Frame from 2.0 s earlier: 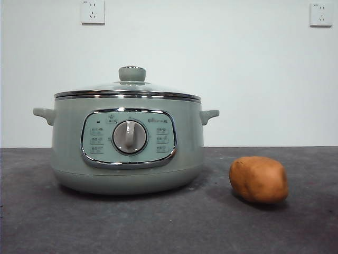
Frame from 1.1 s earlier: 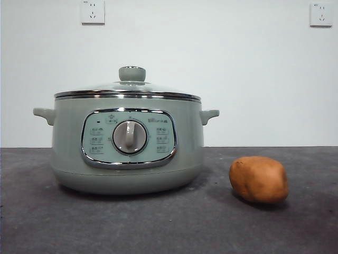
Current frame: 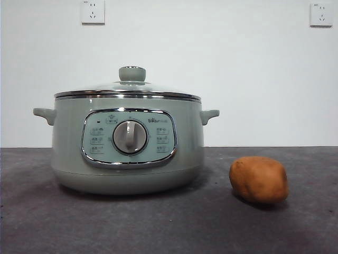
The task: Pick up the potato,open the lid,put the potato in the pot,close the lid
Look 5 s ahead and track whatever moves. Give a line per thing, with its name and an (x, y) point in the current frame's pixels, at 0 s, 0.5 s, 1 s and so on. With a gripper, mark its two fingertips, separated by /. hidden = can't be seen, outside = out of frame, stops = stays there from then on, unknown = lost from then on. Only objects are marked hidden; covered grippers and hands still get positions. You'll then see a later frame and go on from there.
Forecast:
orange-brown potato: (259, 179) (259, 179) (259, 179) (259, 179) (266, 159) (302, 110) (314, 92) (302, 74) (278, 33) hidden hidden
glass pot lid with knob: (128, 87) (128, 87) (128, 87) (128, 87) (128, 87) (128, 87) (128, 87) (123, 76) (94, 52) (37, 54) (8, 56)
left gripper: outside (0, 90)/(26, 61) (5, 79)/(45, 49) (3, 82)/(44, 50) (39, 69)/(78, 38) (106, 68)/(144, 49) (120, 81)/(159, 76) (116, 68)/(143, 68) (86, 41)/(114, 40) (29, 43)/(57, 43) (1, 44)/(29, 46)
right gripper: outside (321, 6)/(337, 46) (263, 72)/(319, 111) (237, 160)/(296, 173) (243, 163)/(290, 160) (279, 114)/(324, 102) (291, 96)/(335, 82) (278, 76)/(324, 67) (228, 48)/(275, 51) (148, 93)/(190, 99) (109, 122)/(153, 131)

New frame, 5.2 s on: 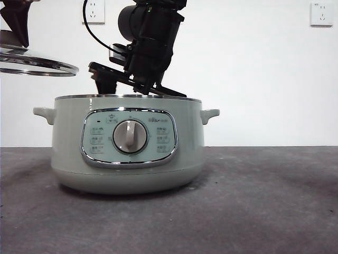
glass pot lid with knob: (6, 57) (40, 55) (95, 48) (120, 77) (128, 85) stops
left gripper: (0, 45)/(27, 47) (34, 42)/(64, 44) (87, 32)/(117, 32) (113, 67)/(143, 66) (121, 78)/(149, 79) (111, 67)/(142, 64) (83, 31)/(126, 16) outside outside outside outside
right gripper: (108, 130)/(154, 139) (137, 30)/(189, 48) outside outside outside outside outside outside outside outside outside

